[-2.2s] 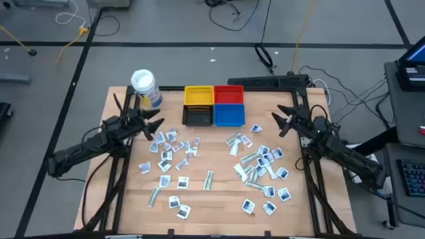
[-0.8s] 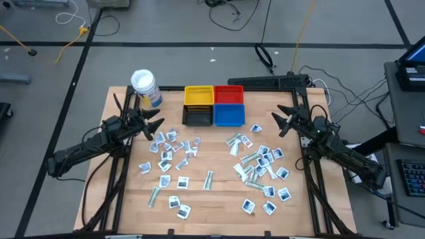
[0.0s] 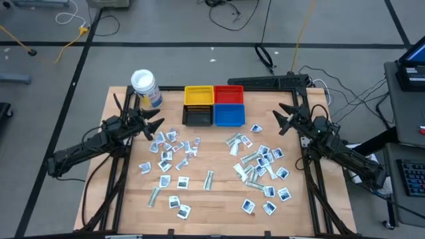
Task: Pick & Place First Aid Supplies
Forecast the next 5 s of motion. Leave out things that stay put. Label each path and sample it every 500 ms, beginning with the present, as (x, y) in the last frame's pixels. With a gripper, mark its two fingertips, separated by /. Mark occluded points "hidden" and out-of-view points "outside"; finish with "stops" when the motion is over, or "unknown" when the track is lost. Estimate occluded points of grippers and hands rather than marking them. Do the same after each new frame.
robot's right gripper: (273, 112)/(278, 105) (277, 105)/(285, 101) (282, 103)/(290, 98) (287, 108)/(296, 105) (294, 120)/(305, 115) (292, 126)/(302, 121) (283, 130)/(292, 123) (263, 128)/(272, 122) (252, 127)/(261, 121) (247, 134)/(255, 127) (246, 142)/(253, 135)

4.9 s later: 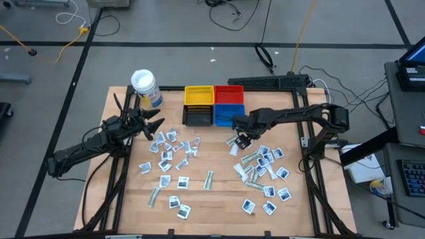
white packet with red print: (246, 141) hidden hidden (252, 132) (246, 122) (238, 103) (231, 90) (227, 95) hidden hidden (228, 102)
robot's right gripper: (247, 140)/(254, 133) (246, 147)/(253, 140) (249, 146)/(251, 144) (257, 139)/(257, 139) (255, 125)/(255, 125) (243, 103)/(243, 103) (238, 93)/(238, 93) (235, 98)/(235, 98) (233, 100)/(235, 95) (233, 97)/(236, 90) (243, 93)/(250, 88)

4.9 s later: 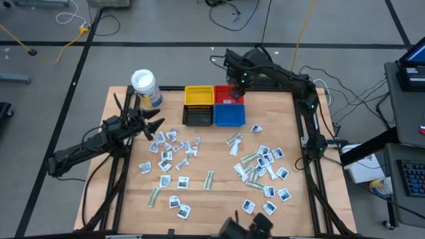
blue and white square packet: (270, 208) (270, 208) (270, 208) (270, 208) (270, 208) hidden hidden hidden hidden (270, 199) (265, 181)
robot's right gripper: (242, 93)/(247, 87) (243, 102)/(251, 98) (249, 132)/(257, 127) (253, 158)/(261, 153) (263, 183)/(272, 177) (265, 200)/(273, 194) (266, 207)/(273, 201) (269, 210)/(275, 205) (273, 208)/(273, 208) (273, 195)/(273, 195) (276, 179)/(276, 179)

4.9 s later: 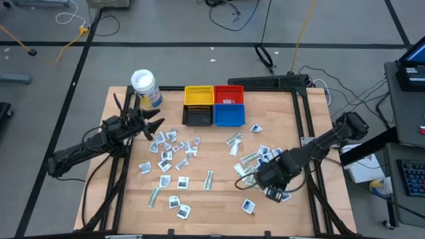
blue and white square packet: (268, 190) (257, 156) hidden hidden hidden (228, 115) stops
robot's right gripper: (279, 183)/(279, 183) (261, 154)/(261, 154) (263, 118)/(263, 118) (255, 107)/(255, 107) (235, 104)/(235, 104) (231, 112)/(231, 112) (230, 113)/(233, 109) (232, 112)/(236, 105) (242, 116)/(246, 110) (262, 135)/(266, 129) (277, 141)/(282, 135)

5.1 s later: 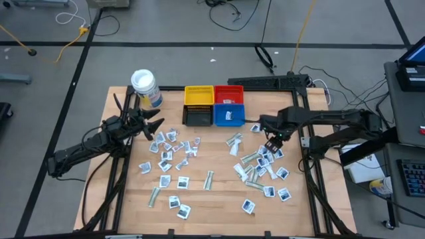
blue and white square packet: (278, 153) (278, 153) (278, 153) hidden (272, 137) (255, 128) hidden hidden hidden hidden (228, 118)
robot's right gripper: (278, 142)/(283, 136) (275, 151)/(280, 146) (276, 154)/(280, 150) (277, 151)/(278, 151) (283, 144)/(283, 144) (265, 132)/(265, 132) (241, 114)/(241, 114) (226, 110)/(226, 110) (228, 116)/(228, 116) (226, 118)/(229, 114) (228, 115)/(233, 110)

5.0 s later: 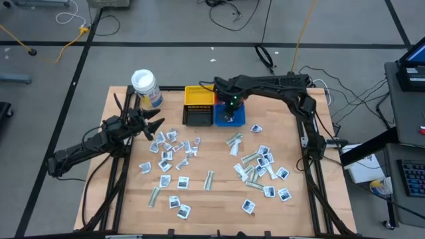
blue and white square packet: (282, 173) (282, 173) (282, 173) (282, 173) (282, 173) (282, 173) hidden hidden hidden (268, 151) hidden
robot's right gripper: (228, 115)/(233, 110) (233, 114)/(239, 110) (248, 137)/(254, 134) (267, 159)/(273, 155) (277, 168)/(283, 164) (281, 172)/(287, 168) (282, 175)/(285, 173) (287, 170)/(287, 170) (287, 165)/(287, 165) (273, 150)/(273, 150) (245, 125)/(245, 125)

